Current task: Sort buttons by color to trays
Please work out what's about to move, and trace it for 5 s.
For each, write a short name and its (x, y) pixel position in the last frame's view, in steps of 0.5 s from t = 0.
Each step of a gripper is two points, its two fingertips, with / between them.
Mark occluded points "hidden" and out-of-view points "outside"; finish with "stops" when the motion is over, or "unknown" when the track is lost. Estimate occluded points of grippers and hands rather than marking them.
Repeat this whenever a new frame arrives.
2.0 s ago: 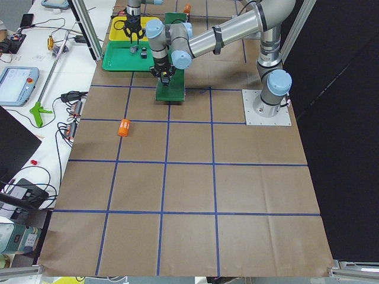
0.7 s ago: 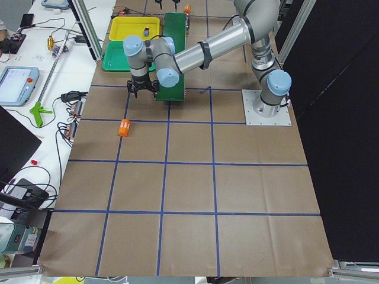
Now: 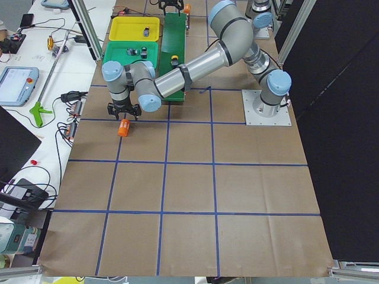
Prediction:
orange cylinder: (124, 127) (124, 127) (124, 128) (127, 123) (139, 107) (155, 92) (163, 87) (170, 81) (173, 75) (174, 68) (174, 62)
yellow push button: (175, 61) (175, 56) (175, 50) (175, 45) (176, 41) hidden hidden hidden hidden hidden (141, 11)
robot's left gripper: (119, 119)/(136, 120) (118, 125)/(135, 126) (119, 128)/(134, 129) (121, 126)/(130, 126) (137, 109)/(146, 110) (153, 91)/(161, 91) (164, 82)/(172, 82) (169, 83)/(179, 83) (163, 78)/(178, 77) (166, 63)/(182, 57) (171, 53)/(181, 42)
robot's right gripper: (179, 17)/(166, 17) (178, 25)/(165, 24) (178, 26)/(165, 25) (180, 29)/(167, 27) (181, 37)/(168, 36) (182, 40)/(169, 39) (180, 35)/(169, 34) (178, 29)/(173, 29) (175, 20)/(170, 19) (160, 7)/(154, 6) (142, 17)/(137, 16)

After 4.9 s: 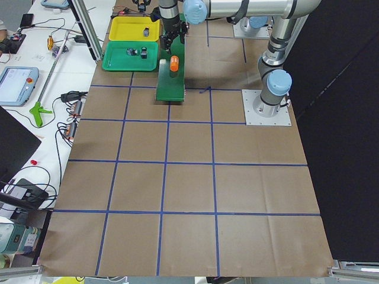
orange cylinder: (174, 63) (174, 58) (175, 52) (175, 47) (176, 42) (176, 36) (176, 32) (177, 27) (177, 23) hidden hidden
yellow push button: (142, 7) (138, 22) (136, 33) stops
robot's left gripper: (170, 54)/(182, 44) (171, 50)/(174, 38) stops
robot's right gripper: (145, 12)/(140, 11) (139, 28)/(133, 28) (142, 19)/(129, 16) outside outside outside outside outside outside outside outside

